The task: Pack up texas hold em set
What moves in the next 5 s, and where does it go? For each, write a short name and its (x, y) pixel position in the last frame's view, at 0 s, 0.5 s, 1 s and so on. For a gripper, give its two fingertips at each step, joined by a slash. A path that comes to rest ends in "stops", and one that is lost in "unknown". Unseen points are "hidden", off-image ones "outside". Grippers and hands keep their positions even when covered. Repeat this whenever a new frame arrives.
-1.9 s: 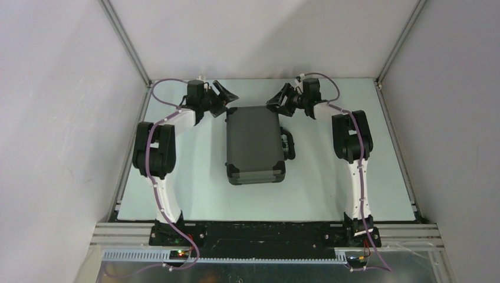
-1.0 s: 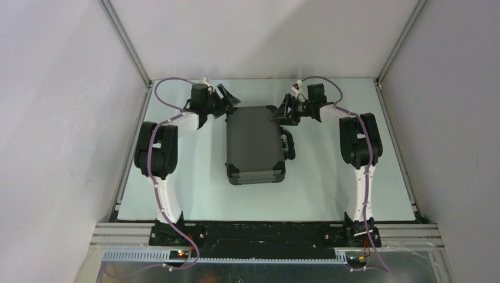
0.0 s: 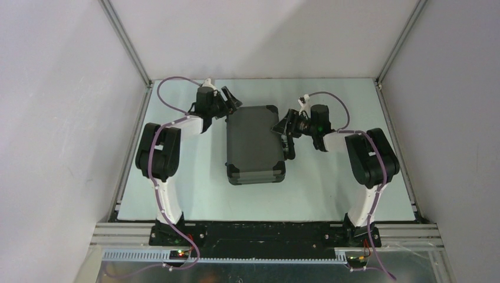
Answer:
dark grey poker case: (256, 145) (256, 145) (256, 145) (257, 145) (258, 149) (262, 159) (264, 167) stops
robot's left gripper: (231, 110)/(243, 104) (231, 110)/(242, 104) (231, 110)/(242, 104) (231, 110)/(242, 104) (232, 111)/(243, 105) (243, 121)/(255, 115) (236, 124)/(249, 117) (222, 112)/(240, 107) (259, 149)/(276, 154) (258, 158)/(274, 164) (260, 157)/(276, 162)
robot's right gripper: (271, 133)/(278, 135) (278, 130)/(287, 135) (271, 98)/(277, 106) (255, 99)/(262, 106) (252, 102)/(259, 110) (250, 119)/(258, 125) (273, 107)/(282, 115) (319, 103)/(331, 116) (318, 149)/(332, 160) (313, 169)/(326, 179) (309, 165)/(317, 177)

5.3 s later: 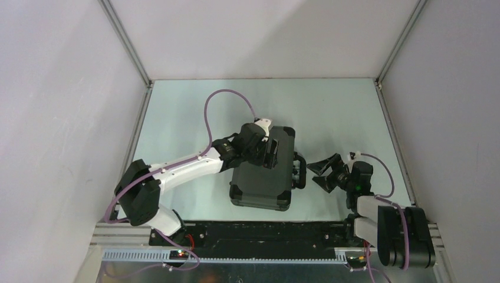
robot's right gripper: (307, 164)/(313, 176) (303, 161)/(306, 174) (303, 159)/(305, 171) (307, 151)/(316, 161) (303, 161)/(311, 172) (301, 161)/(309, 171) (299, 163)/(306, 173) (298, 161)/(306, 171) (297, 160)/(304, 170) (294, 158)/(300, 168) (289, 158)/(295, 167)

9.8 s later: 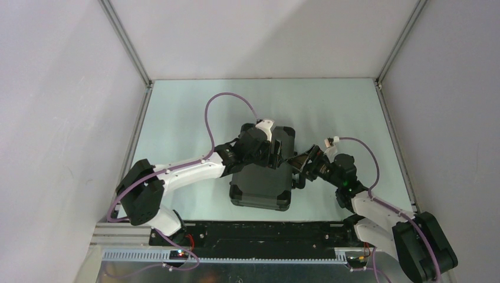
robot's left gripper: (267, 156)/(283, 161) (267, 157)/(283, 161) (267, 157)/(282, 161) (261, 159)/(278, 164) (233, 145)/(254, 147) (229, 152)/(233, 152) (234, 158)/(234, 158) stops
robot's right gripper: (284, 160)/(291, 167) (295, 150)/(303, 154) (306, 159)/(319, 170) (317, 160)/(325, 165) (309, 164)/(309, 164) (300, 165)/(300, 165) (299, 167)/(299, 167) (298, 169)/(298, 169) stops

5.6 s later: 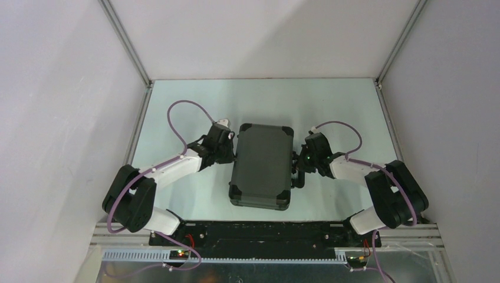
robot's right gripper: (292, 168)/(292, 168) (289, 166)/(289, 166) (287, 164)/(287, 164) (287, 164)/(287, 164) (288, 165)/(288, 165) (289, 169)/(289, 169) (299, 174)/(299, 174) (312, 164)/(312, 164) (304, 169)/(304, 169) stops

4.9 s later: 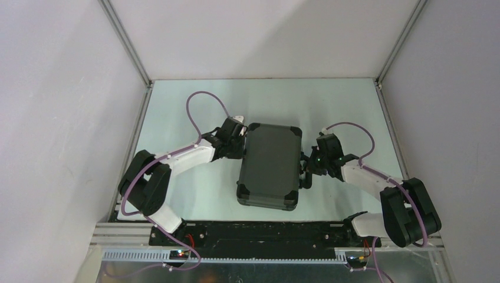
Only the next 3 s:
robot's left gripper: (244, 155)/(244, 155) (244, 155)/(244, 155) (244, 155)/(244, 155) (244, 156)/(244, 156) (244, 155)/(244, 155) (223, 144)/(235, 143) (188, 159)/(210, 153)
robot's right gripper: (304, 169)/(304, 169) (303, 170)/(303, 170) (303, 170)/(303, 170) (300, 176)/(300, 176) (309, 168)/(309, 168) (316, 160)/(326, 163) (319, 163)/(338, 171)

